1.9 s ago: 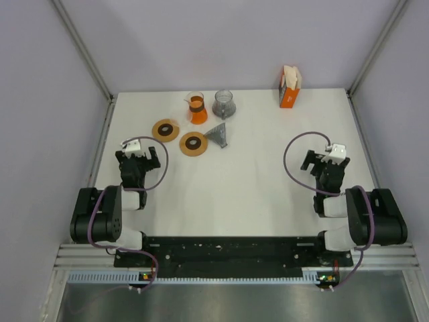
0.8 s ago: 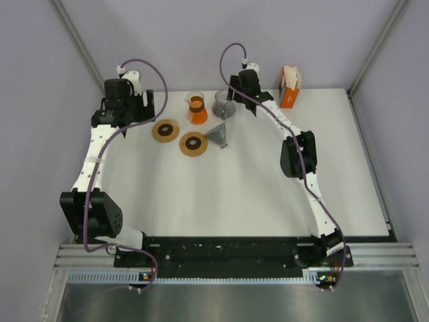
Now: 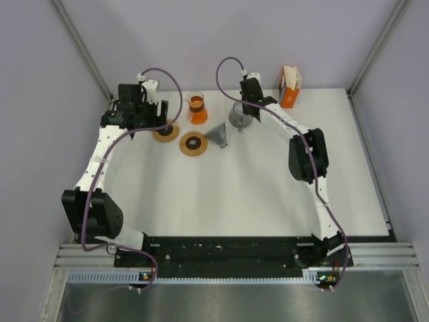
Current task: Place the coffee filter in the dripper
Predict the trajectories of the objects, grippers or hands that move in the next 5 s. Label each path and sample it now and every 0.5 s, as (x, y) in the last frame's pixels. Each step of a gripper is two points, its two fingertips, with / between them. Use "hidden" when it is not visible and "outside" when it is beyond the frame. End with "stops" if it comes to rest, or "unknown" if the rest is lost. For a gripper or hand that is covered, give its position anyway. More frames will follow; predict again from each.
grey glass server: (241, 115) (244, 149) (230, 179) (227, 187) stops
wooden dripper ring: (193, 144) (193, 144) (193, 144) (193, 144) (193, 143) (192, 145) (201, 148) (208, 154) (202, 154) (218, 168) (223, 175)
ribbed glass dripper cone: (218, 135) (218, 135) (218, 135) (218, 135) (219, 134) (220, 134) (216, 138) (212, 140) (208, 145) (208, 147) (212, 142)
robot's left gripper: (148, 122)/(167, 125) (164, 128)/(176, 130) (178, 138)/(188, 140) (185, 136)/(189, 137) (188, 140)/(192, 142) (188, 141)/(188, 141) (198, 141)/(198, 141) (209, 151)/(209, 151) (195, 141)/(202, 145) (179, 126)/(191, 130) (199, 151)/(211, 154)
robot's right gripper: (250, 108)/(251, 108) (249, 136)/(250, 135) (224, 174)/(224, 173) (220, 175)/(223, 163) (224, 168)/(230, 151) (225, 165)/(237, 141) (218, 156)/(229, 134) (212, 153)/(215, 139) (217, 152)/(217, 151) (229, 166)/(230, 166) (235, 176)/(236, 176)

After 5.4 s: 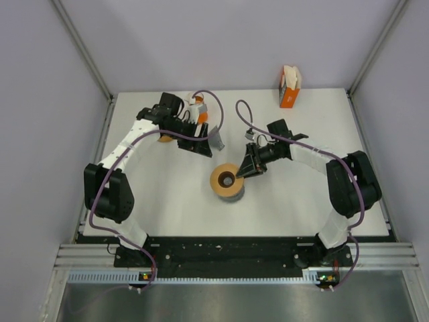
grey glass server: (230, 187) (236, 186) stops
wooden dripper ring: (227, 180) (235, 180) stops
ribbed glass dripper cone: (214, 138) (219, 136) (220, 135) (213, 136) (205, 135) hidden (213, 121) (215, 122) (231, 147) (240, 172) (239, 170)
robot's left gripper: (200, 152)/(212, 155) (198, 147)/(210, 151) (196, 135)/(209, 140) (208, 120)/(221, 131) (214, 137)/(215, 138) (221, 142)/(221, 144) (214, 140)/(213, 142) (215, 136)/(214, 145) (191, 114)/(209, 137) (207, 155)/(221, 159) (223, 165)/(227, 165)
robot's right gripper: (237, 176)/(239, 177) (238, 170)/(247, 172) (242, 164)/(253, 164) (255, 148)/(270, 149) (259, 150)/(275, 151) (252, 107)/(270, 107) (225, 124)/(240, 118) (223, 125)/(223, 125) (246, 133)/(247, 133) (249, 169)/(250, 169) (247, 166)/(248, 166)

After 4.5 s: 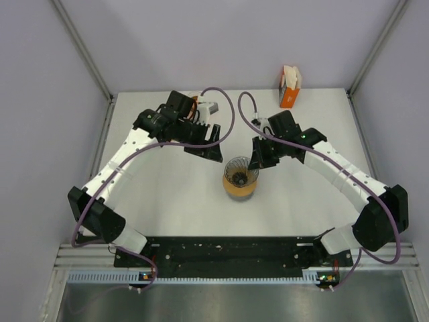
robot's left gripper: (207, 155)/(222, 159) (224, 165)/(227, 165) (224, 163)/(229, 164) (220, 161)/(226, 162) (226, 167)/(226, 167) (227, 168)/(227, 168) (227, 171)/(227, 171) (227, 172)/(227, 172) (227, 173)/(227, 173) (227, 173)/(227, 173) (223, 167)/(226, 168)

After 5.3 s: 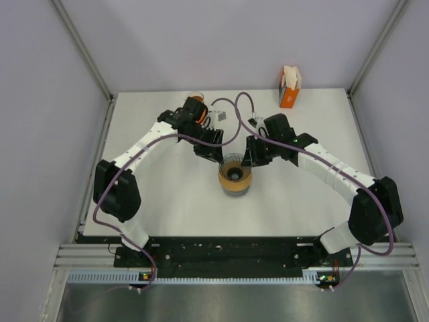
orange coffee filter box: (290, 88) (290, 88) (290, 88) (290, 88) (290, 88) (290, 88) (290, 88) (290, 88) (290, 88) (289, 90) (279, 89)
white paper coffee filter: (291, 78) (291, 78) (291, 78) (291, 78) (291, 78) (291, 78) (291, 78) hidden (291, 78) (290, 80) (280, 82)
robot's left gripper: (216, 161)/(223, 162) (210, 150)/(219, 152) (212, 161)/(220, 163) (222, 169)/(222, 169) (223, 171)/(223, 171) (221, 168)/(225, 169) (216, 154)/(225, 157) (208, 140)/(218, 144) (196, 133)/(207, 138) (195, 134)/(206, 138) (194, 127)/(205, 131)
robot's right gripper: (241, 165)/(245, 165) (238, 148)/(248, 146) (242, 159)/(253, 156) (245, 169)/(245, 169) (245, 170)/(245, 170) (244, 168)/(244, 168) (242, 168)/(247, 167) (253, 120)/(268, 120) (298, 74)/(313, 79) (297, 86)/(299, 87) (299, 92)/(300, 92)

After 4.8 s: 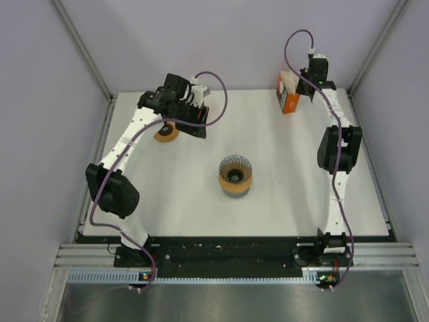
orange coffee filter box: (288, 93) (262, 83) (201, 133) (179, 174) (179, 179) (183, 177) (182, 170) (189, 139) (194, 122) (197, 118) (197, 118)
white paper coffee filter: (289, 83) (262, 80) (201, 132) (179, 173) (179, 178) (182, 177) (182, 169) (190, 134) (197, 118) stops
robot's left gripper: (195, 132)/(205, 136) (185, 108)/(197, 116) (157, 110)/(172, 130) (163, 143)/(174, 159) (157, 147)/(168, 160) (169, 157)/(174, 169) (176, 166)/(178, 173) (144, 122)/(165, 129) (171, 118)/(188, 119) (174, 115)/(194, 117) (186, 120)/(190, 120)
robot's right gripper: (299, 90)/(299, 90) (276, 77)/(276, 77) (210, 122)/(211, 122) (186, 160)/(187, 159) (186, 166)/(186, 165) (190, 164)/(190, 163) (192, 159)/(192, 159) (209, 135)/(210, 135) (209, 124)/(209, 124) stops

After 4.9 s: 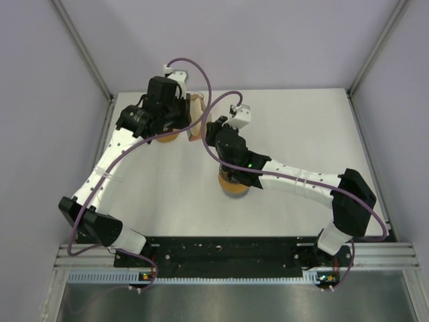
orange coffee filter box: (198, 118) (195, 119) (191, 127) (190, 130) (191, 132) (190, 133) (188, 134) (185, 134) (184, 138) (186, 151) (189, 158)
white paper coffee filter: (197, 115) (195, 117) (193, 126) (193, 130) (193, 132) (195, 134) (197, 138) (200, 141) (210, 144) (233, 150) (234, 157)
robot's left gripper: (184, 119)/(190, 120) (185, 123)/(185, 123) (179, 127)/(179, 127) (181, 128)/(181, 128) (186, 131)/(186, 131) (187, 132)/(187, 132) (185, 131)/(185, 131) (181, 129)/(181, 129) (177, 137)/(177, 137) (179, 150)/(179, 150) (172, 147)/(187, 152)
robot's right gripper: (208, 123)/(209, 123) (202, 125)/(205, 125) (205, 119)/(210, 119) (193, 131)/(196, 131) (192, 124)/(197, 125) (193, 124)/(197, 124) (193, 126)/(193, 126) (199, 128)/(199, 128) (220, 128)/(220, 128) (241, 139)/(241, 139) (241, 143)/(241, 143)

